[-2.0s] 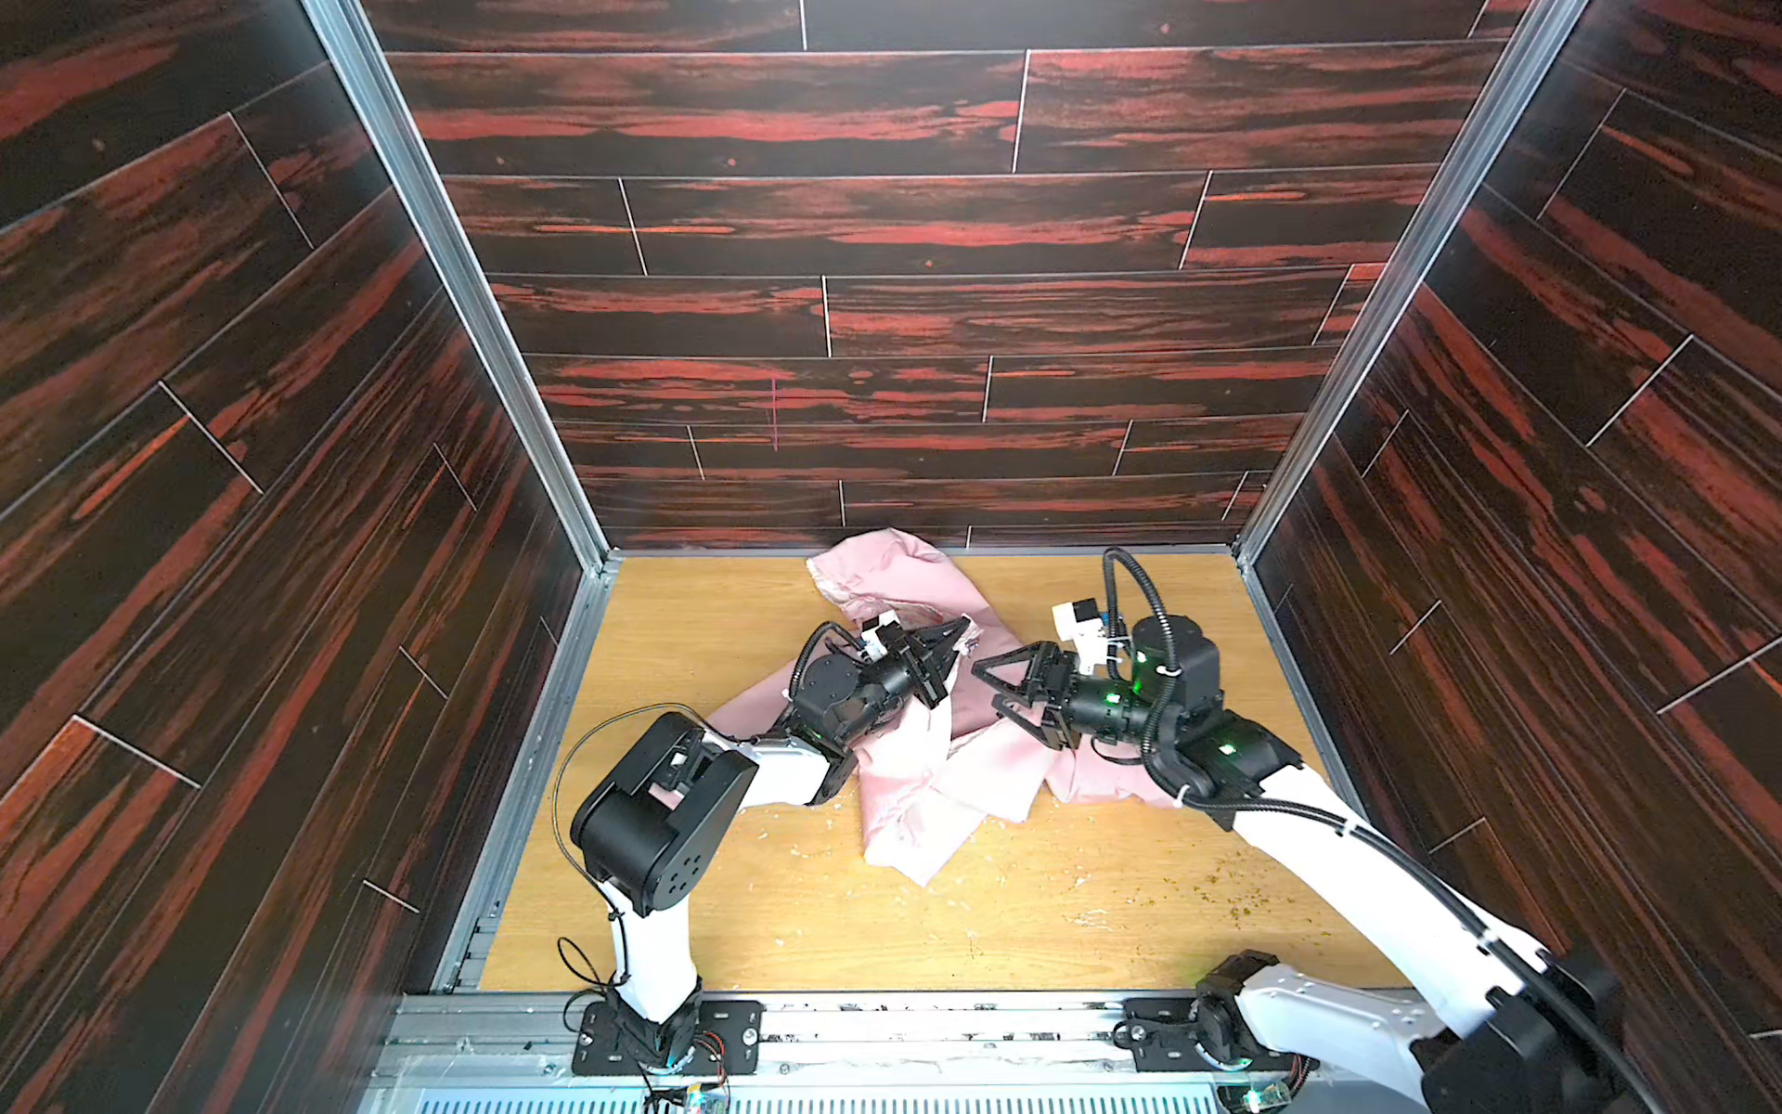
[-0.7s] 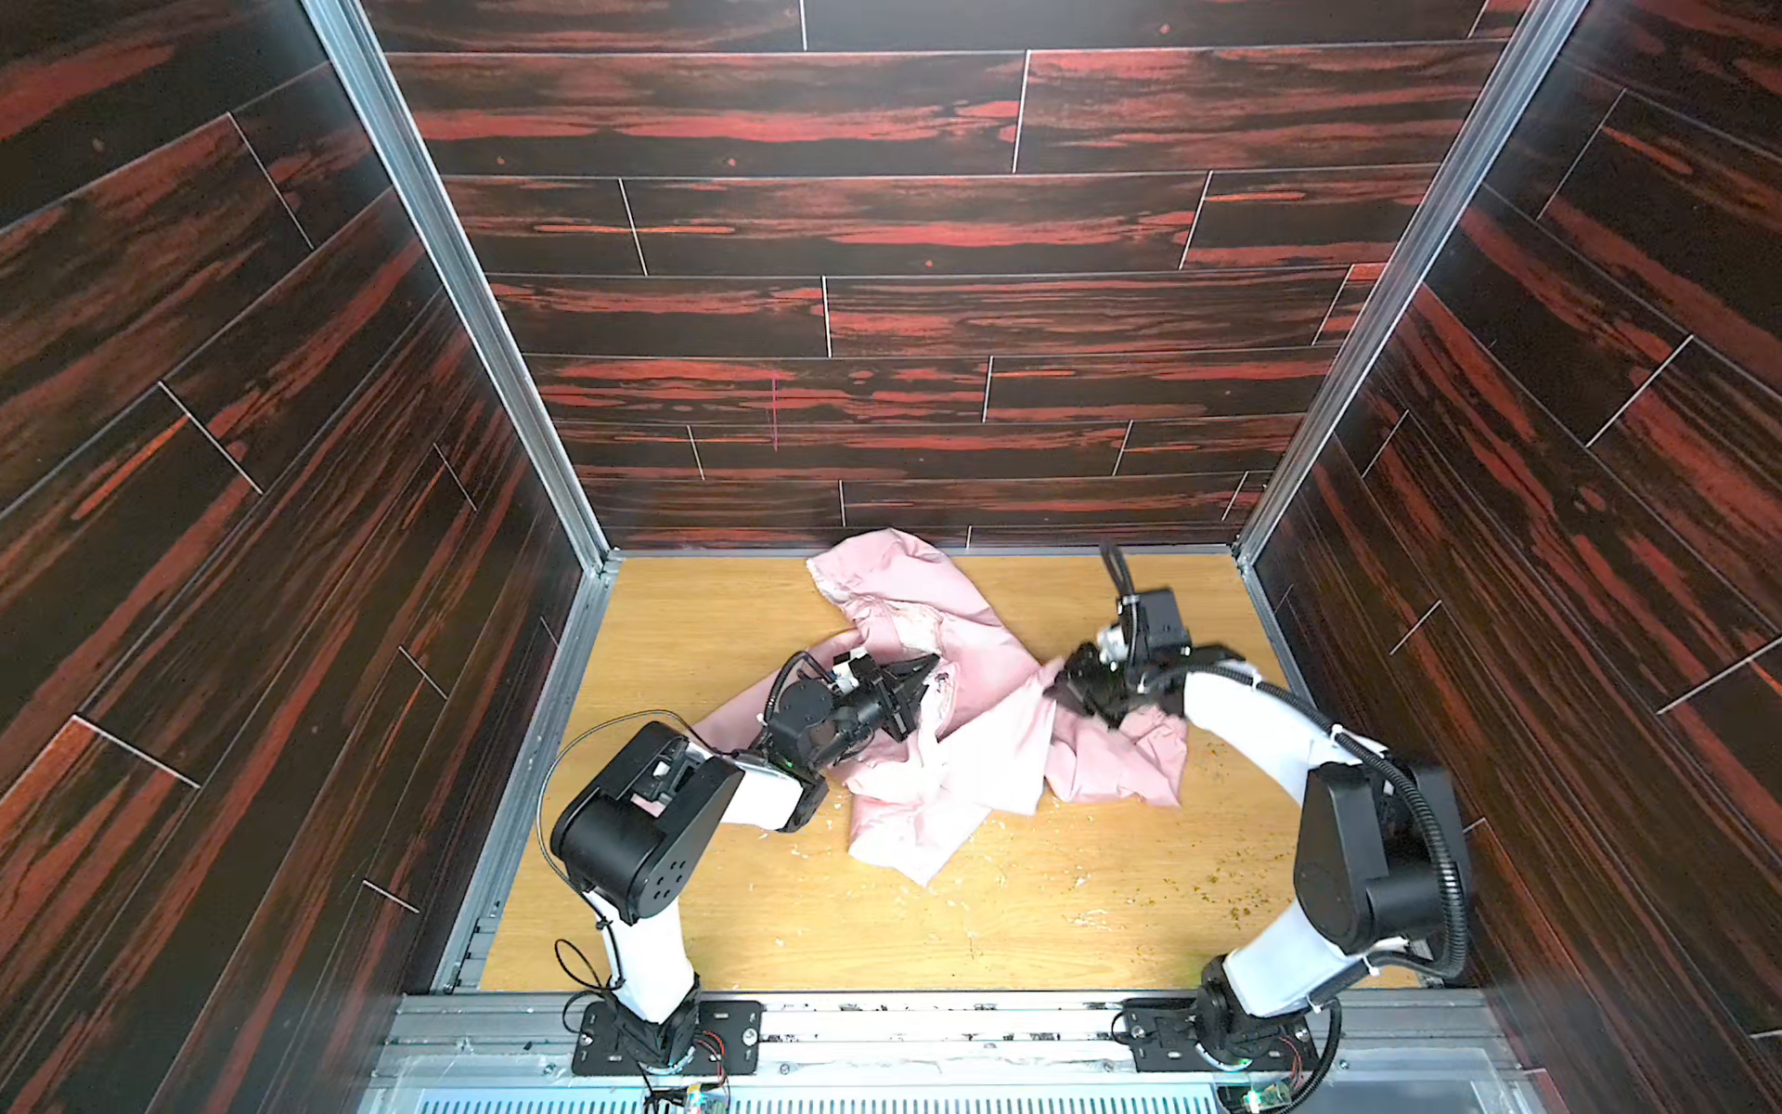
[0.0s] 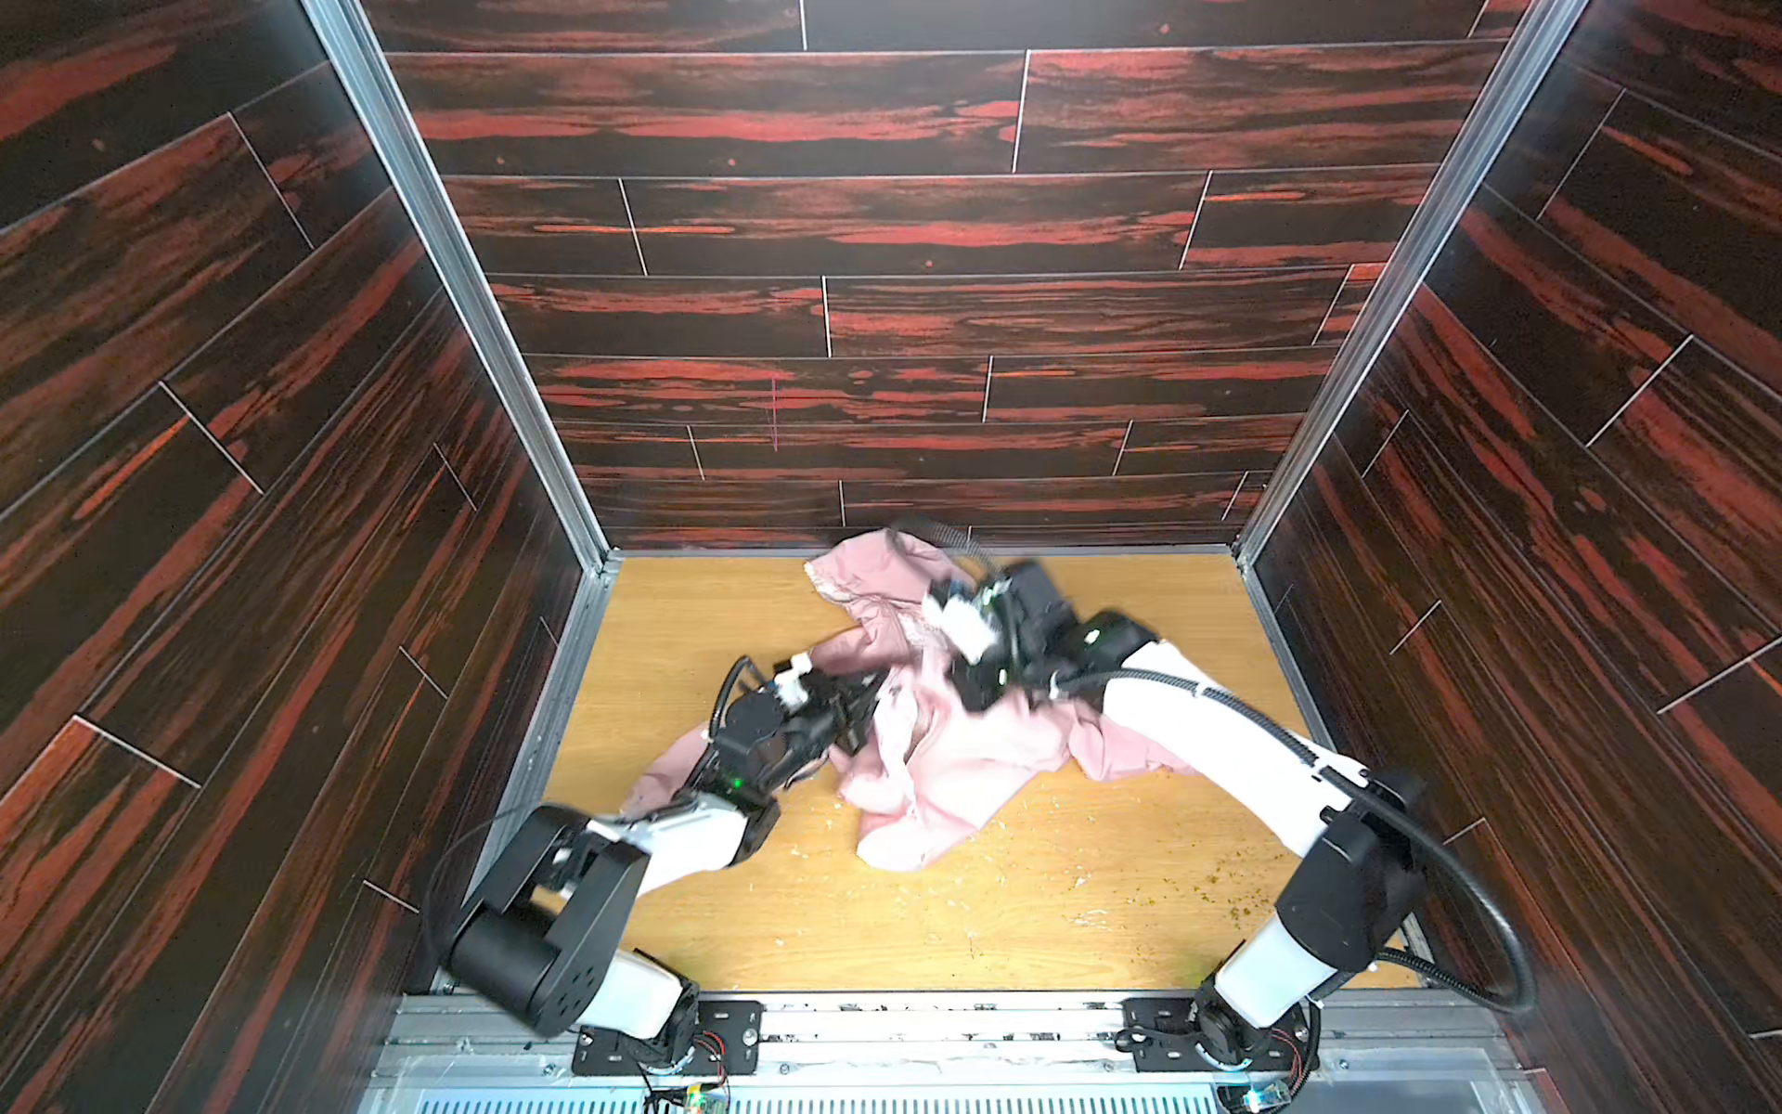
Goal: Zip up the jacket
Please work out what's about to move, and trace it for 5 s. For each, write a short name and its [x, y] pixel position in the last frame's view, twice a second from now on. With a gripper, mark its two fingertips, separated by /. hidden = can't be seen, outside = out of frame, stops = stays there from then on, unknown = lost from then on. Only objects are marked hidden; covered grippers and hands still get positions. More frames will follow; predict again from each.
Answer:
pink jacket: [930, 705] [925, 713] [925, 719] [926, 717] [929, 714] [966, 680] [930, 703] [913, 699] stops
robot's left gripper: [889, 670]/[888, 668] [865, 760]/[866, 758] [885, 774]/[885, 773] [900, 775]/[901, 773] [895, 765]/[896, 763] [926, 771]/[927, 769] [874, 796]/[874, 795] [872, 784]/[873, 783] stops
robot's right gripper: [952, 670]/[953, 670] [969, 843]/[982, 834] [978, 829]/[1011, 830] [1024, 800]/[1069, 820] [1036, 756]/[1039, 757] [1070, 591]/[1071, 592] [950, 709]/[984, 715] [1000, 775]/[1025, 783] [984, 773]/[1011, 787] [999, 769]/[1031, 779] [979, 776]/[1008, 783]

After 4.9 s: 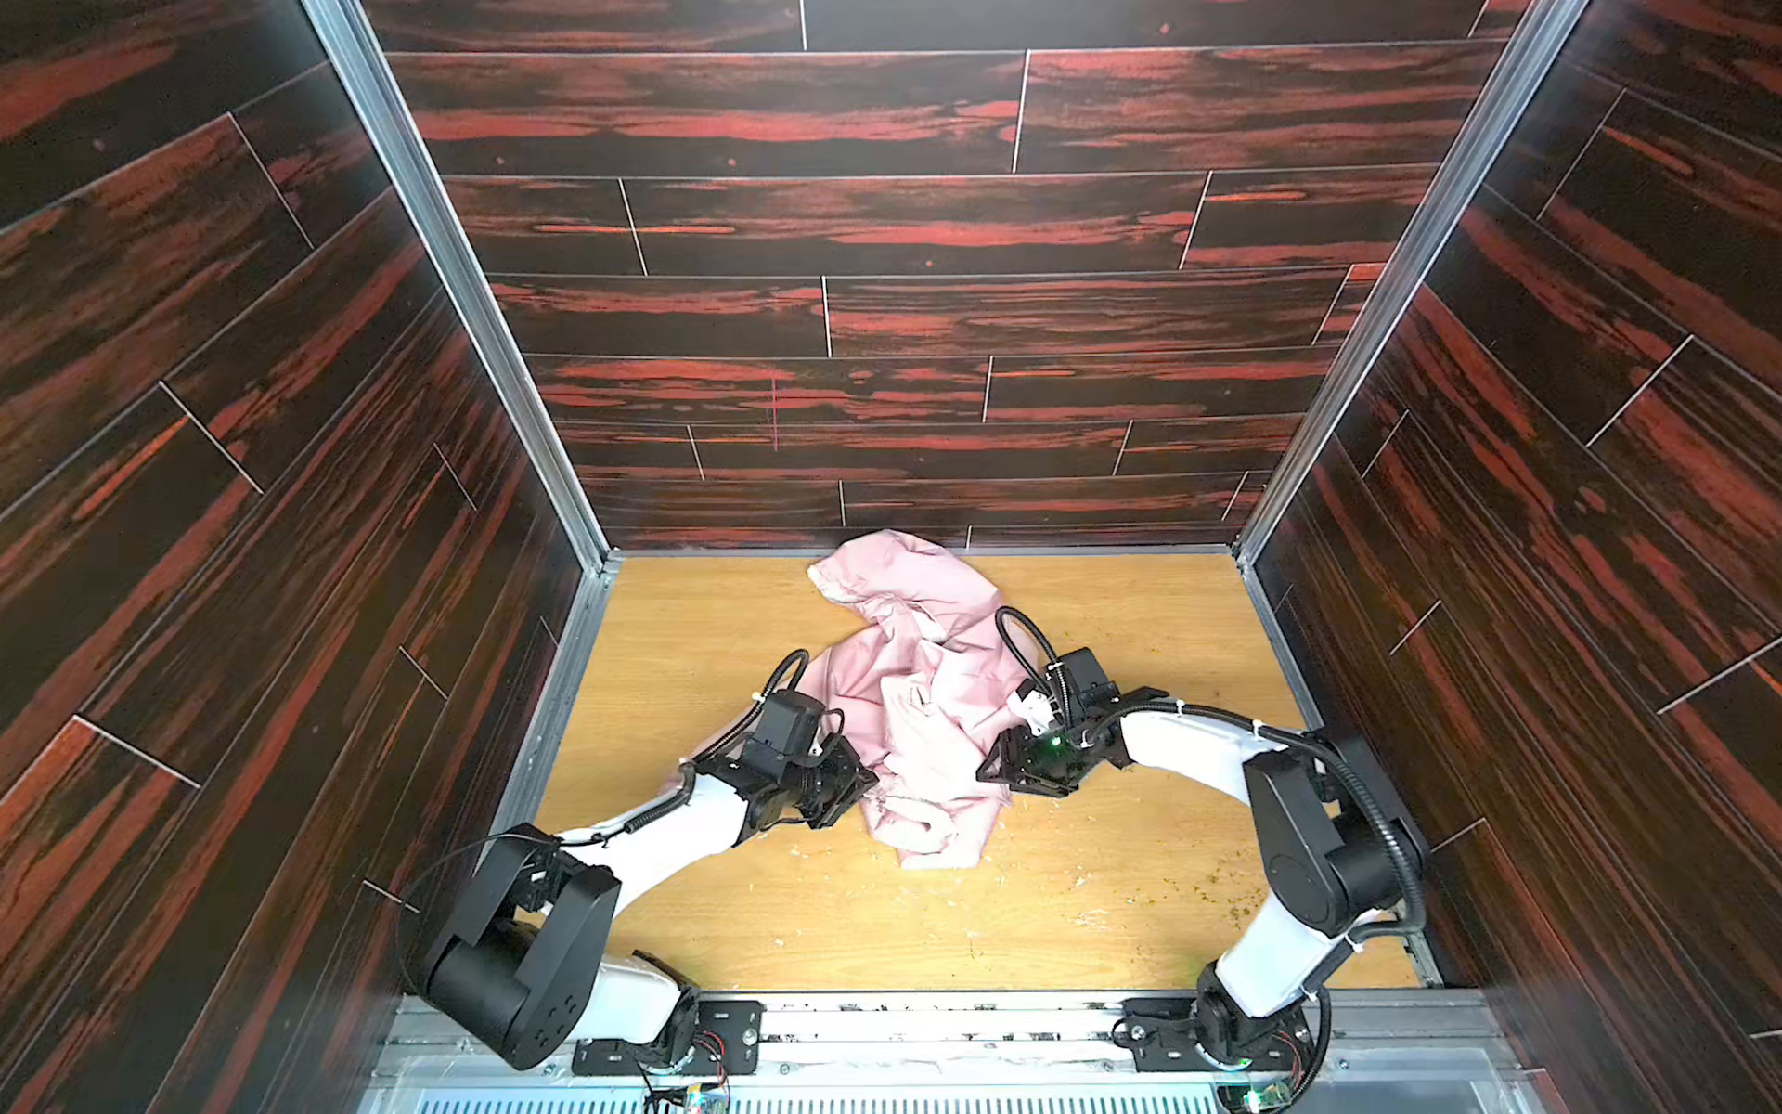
robot's right gripper: [979, 772]/[1009, 780] [976, 800]/[998, 809] [986, 779]/[989, 781] [936, 757]/[937, 757] [856, 849]/[875, 855] [834, 771]/[893, 781] [878, 788]/[925, 812] [871, 819]/[890, 841] [877, 822]/[885, 839] [875, 822]/[880, 832] [871, 819]/[872, 823]

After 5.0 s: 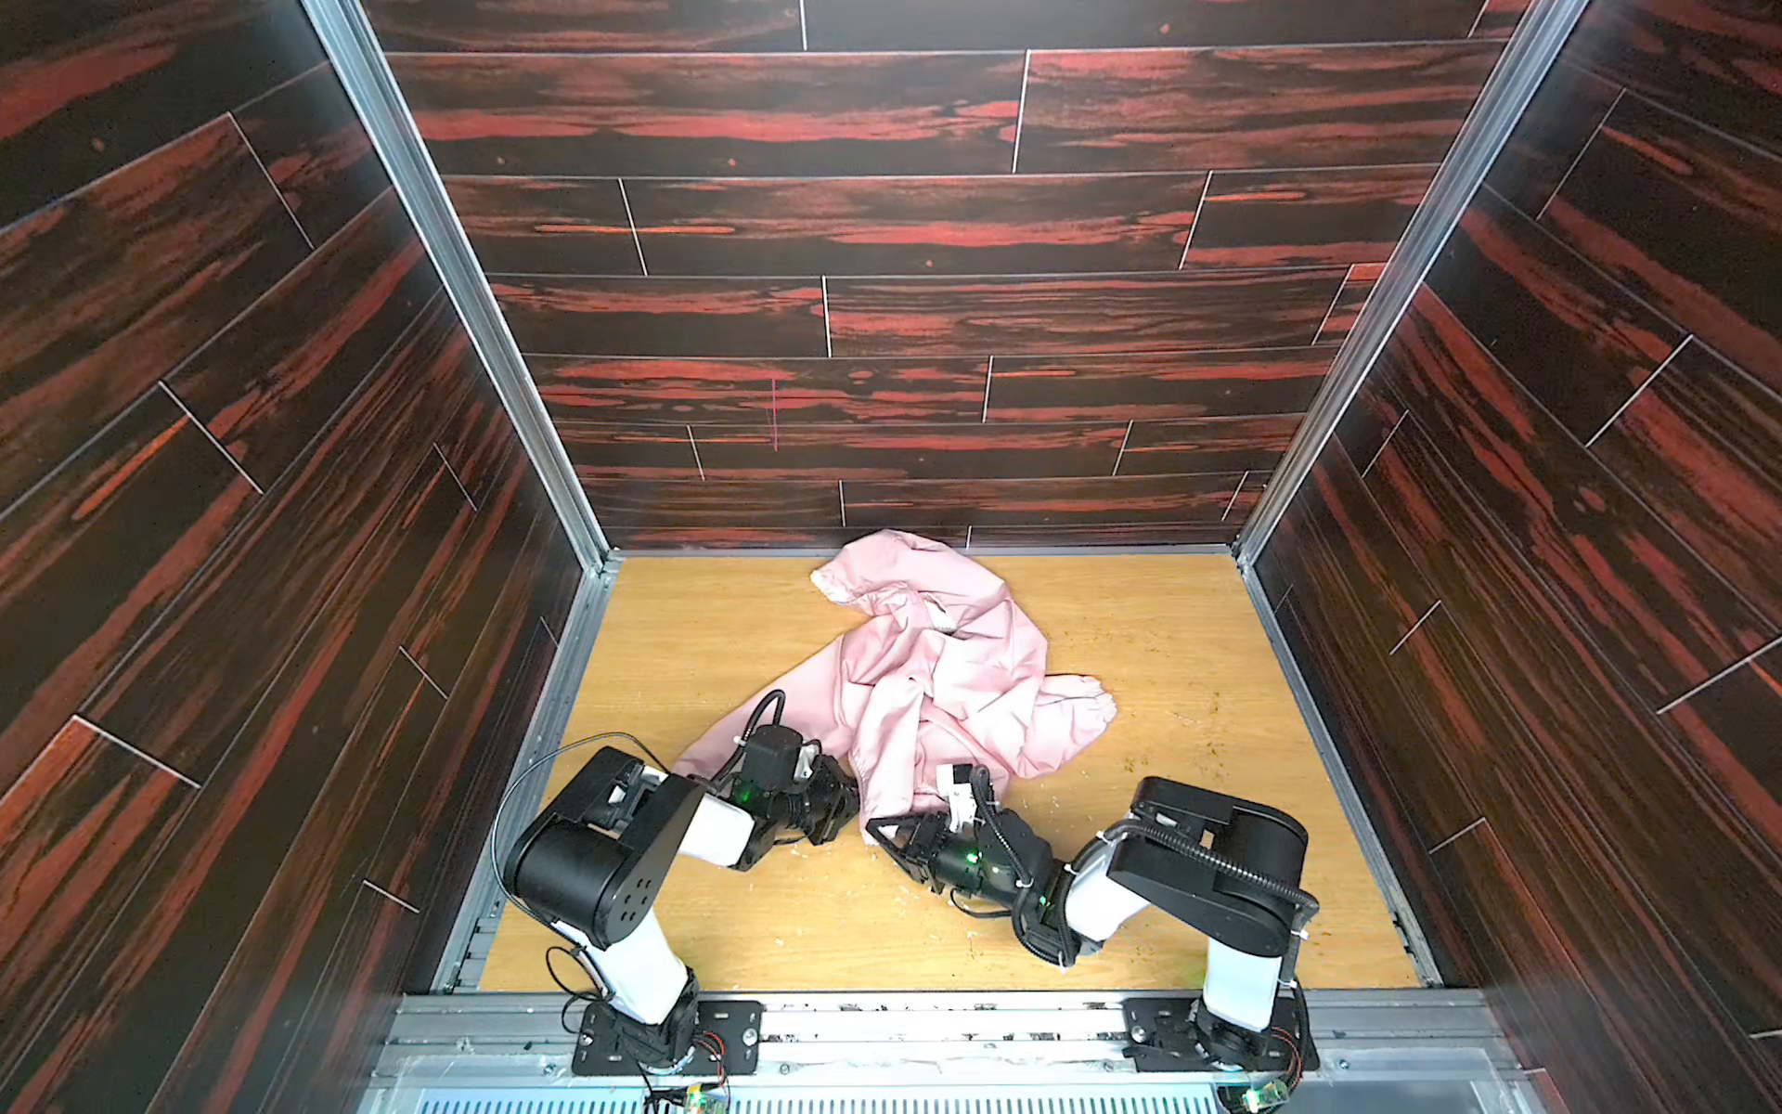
pink jacket: [916, 691] [916, 691] [916, 691] [914, 689] [922, 668] [945, 639] stops
robot's left gripper: [874, 794]/[874, 792] [874, 793]/[874, 792] [874, 793]/[874, 792] [890, 701]/[890, 700] [923, 515]/[923, 514] [898, 447]/[897, 446] stops
robot's right gripper: [871, 819]/[872, 823] [869, 820]/[871, 823] [869, 819]/[869, 819] [935, 638]/[935, 639] [1006, 540]/[1006, 541] [983, 488]/[983, 489] [957, 463]/[957, 463] [959, 447]/[959, 447] [949, 455]/[949, 455] stops

